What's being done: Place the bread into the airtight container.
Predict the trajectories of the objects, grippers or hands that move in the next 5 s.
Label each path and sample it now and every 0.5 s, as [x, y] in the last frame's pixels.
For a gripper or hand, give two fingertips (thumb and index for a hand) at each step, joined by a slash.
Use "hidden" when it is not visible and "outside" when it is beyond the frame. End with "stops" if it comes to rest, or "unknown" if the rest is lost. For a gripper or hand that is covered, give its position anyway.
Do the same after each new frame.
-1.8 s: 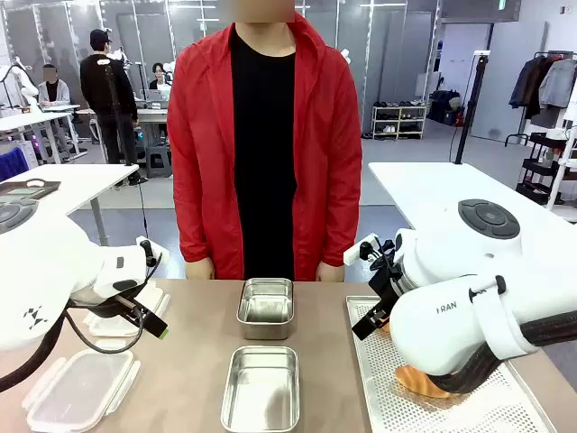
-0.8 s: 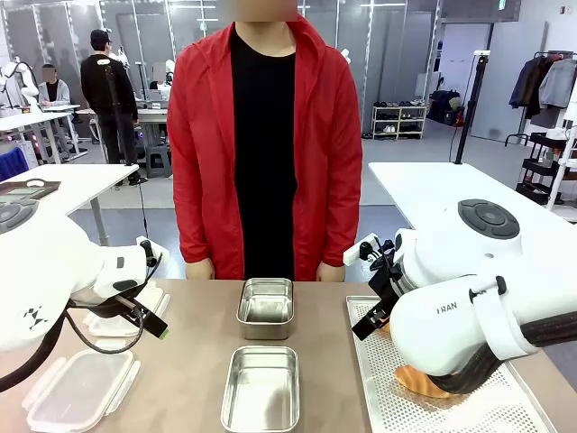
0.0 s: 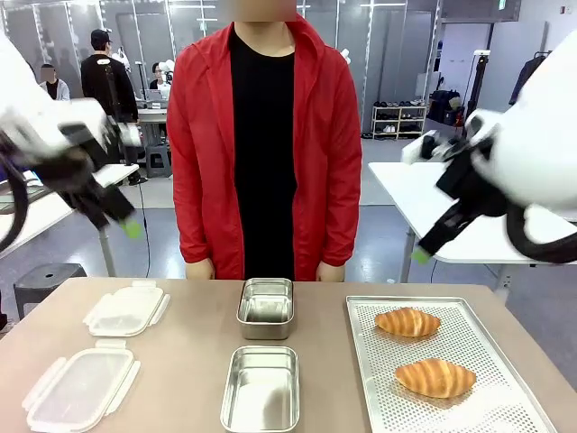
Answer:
robot's left gripper: [136, 235]/[108, 226] [21, 96]/[3, 97] outside stops
robot's right gripper: [446, 235]/[418, 258] [521, 202]/[505, 231] [546, 205]/[533, 234] [545, 207]/[534, 236] [515, 238]/[528, 280] [477, 296]/[489, 337] [450, 324]/[463, 363] [438, 343]/[452, 380] [435, 350]/[447, 387] [439, 368]/[447, 396] [439, 376]/[442, 386]

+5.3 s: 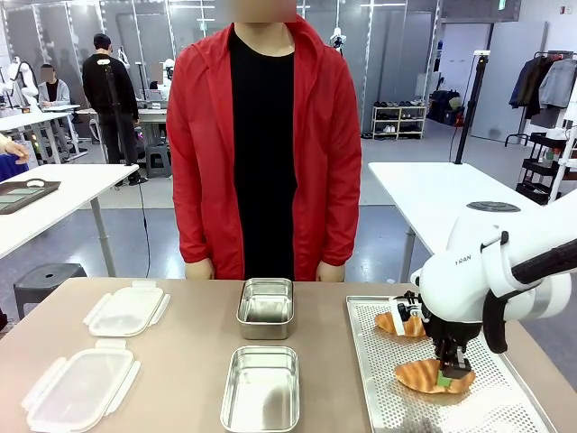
large croissant: [435, 376] [435, 346] [397, 323] [303, 349] [273, 362] [273, 361] [271, 369] [268, 380] [265, 391] [261, 402] [261, 402]
dark serving tray with handles: [16, 195] [16, 195] [14, 190] [6, 169] [2, 157] hidden hidden hidden hidden hidden hidden
background person's hand: [17, 162]/[27, 160] [32, 179]/[41, 179] [27, 176]/[37, 176] [12, 159]/[24, 158] [5, 152]/[14, 150] outside outside outside outside outside outside
robot's right gripper: [440, 378]/[440, 379] [439, 349]/[440, 354] [407, 319]/[407, 325] [306, 349]/[304, 356] [278, 361]/[275, 367] [278, 361]/[275, 367] [266, 370]/[260, 375] [278, 384]/[269, 387] [285, 379]/[242, 395] stops

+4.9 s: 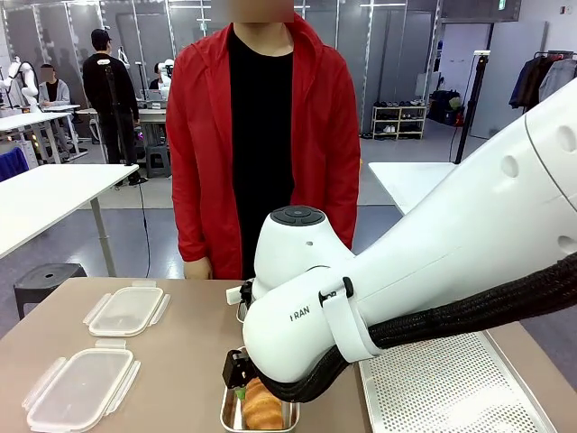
large translucent plastic lid: [81, 389] [81, 389] [81, 389] [81, 389] [81, 389] [81, 389] [81, 389] [202, 330] [259, 379] [261, 386] [261, 387]
hand on the left: [210, 278]/[204, 287] [212, 278]/[206, 287] [214, 278]/[207, 287] [217, 276]/[211, 284] [231, 268]/[224, 274] [204, 292]/[199, 299] [135, 379]/[115, 383] [171, 287]/[153, 302] [222, 371]/[208, 387] [228, 374]/[212, 393] [234, 387]/[222, 403]
hand on the right: [317, 280]/[324, 290] [317, 280]/[324, 290] [317, 280]/[324, 290] [321, 278]/[328, 288] [325, 274]/[328, 283] [323, 282]/[317, 292] [320, 339]/[310, 352] [298, 330]/[291, 365] [296, 377]/[310, 392] [294, 380]/[309, 399] [286, 376]/[294, 396]
robot's right gripper: [286, 380]/[241, 394] [286, 380]/[241, 394] [286, 380]/[241, 394] [306, 335]/[262, 356] [402, 263]/[371, 288] [458, 250]/[445, 277] [419, 262]/[404, 290] outside outside outside outside

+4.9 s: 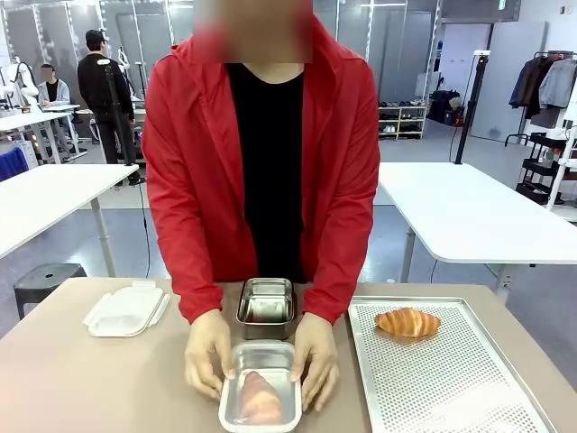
hand on the left: [231, 376]/[221, 395] [245, 431]/[225, 431] [232, 398]/[221, 418] [231, 347]/[224, 368] [239, 285]/[231, 294] [235, 273]/[228, 279] [227, 273]/[221, 279] [216, 274]/[212, 280] [193, 275]/[188, 282] [184, 276]/[179, 284] [212, 275]/[206, 283]
hand on the right: [294, 379]/[303, 401] [252, 365]/[256, 376] [294, 296]/[295, 318] [325, 269]/[325, 290] [350, 270]/[350, 282] [342, 273]/[344, 282] [326, 275]/[330, 283] [310, 277]/[315, 284] [288, 276]/[294, 284] [282, 278]/[288, 286] [307, 280]/[313, 288]
robot's right gripper: outside outside outside outside outside [563, 213]/[575, 254] [475, 246]/[490, 282] [460, 260]/[472, 294] [460, 258]/[473, 292] [417, 282]/[424, 313] [409, 290]/[415, 317]

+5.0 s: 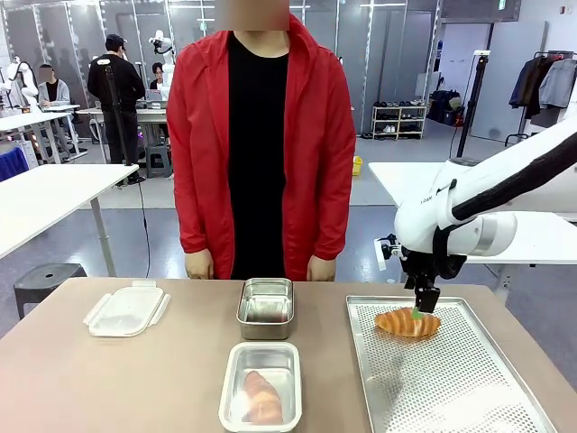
small croissant: [408, 322] [408, 322] [408, 322] [373, 308] [339, 293] [307, 282] [281, 286] [270, 288] [266, 291] [271, 300] [273, 294]
robot's right gripper: [409, 290]/[415, 317] [410, 311]/[413, 330] [409, 319]/[410, 328] [410, 318]/[411, 323] [374, 280]/[374, 283] [303, 283]/[302, 287] [272, 288]/[270, 291] [273, 287]/[271, 290] [268, 292]/[264, 294] [278, 298]/[266, 302] [281, 287]/[257, 295]

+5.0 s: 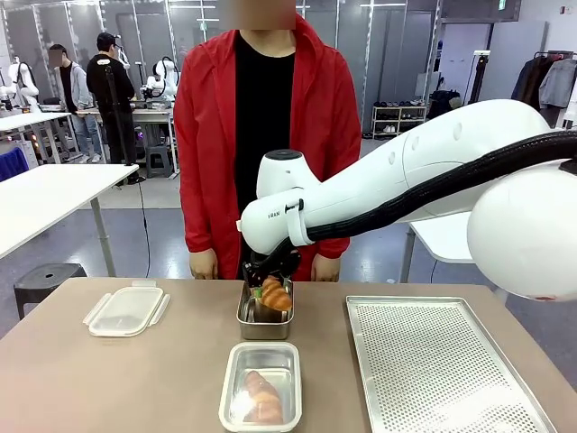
small croissant: [273, 294] [270, 307] stops
small translucent plastic lid: [126, 310] [126, 310] [126, 310] [126, 310] [126, 310] [126, 310] [136, 299] [153, 281] [191, 287] [228, 293] [266, 300]
hand on the left: [216, 275]/[212, 283] [216, 275]/[212, 283] [215, 275]/[210, 283] [213, 275]/[208, 283] [211, 275]/[206, 283] [199, 270]/[190, 280] [182, 260]/[170, 270] [168, 248]/[152, 258] [194, 262]/[179, 272] [219, 276]/[205, 287] [245, 290]/[232, 301]
hand on the right: [312, 279]/[317, 287] [311, 279]/[316, 287] [310, 279]/[316, 287] [309, 279]/[314, 287] [307, 278]/[312, 286] [274, 266]/[275, 276] [258, 253]/[255, 265] [268, 244]/[261, 258] [275, 260]/[274, 274] [282, 275]/[287, 290] [288, 290]/[300, 307]
robot's right gripper: [281, 287]/[257, 295] [286, 286]/[254, 295] [285, 286]/[253, 295] [285, 286]/[253, 295] [286, 279]/[254, 289] [300, 210]/[265, 217] [358, 165]/[324, 169] [474, 133]/[442, 140] [521, 126]/[487, 132] [514, 124]/[480, 130] [514, 124]/[480, 130]

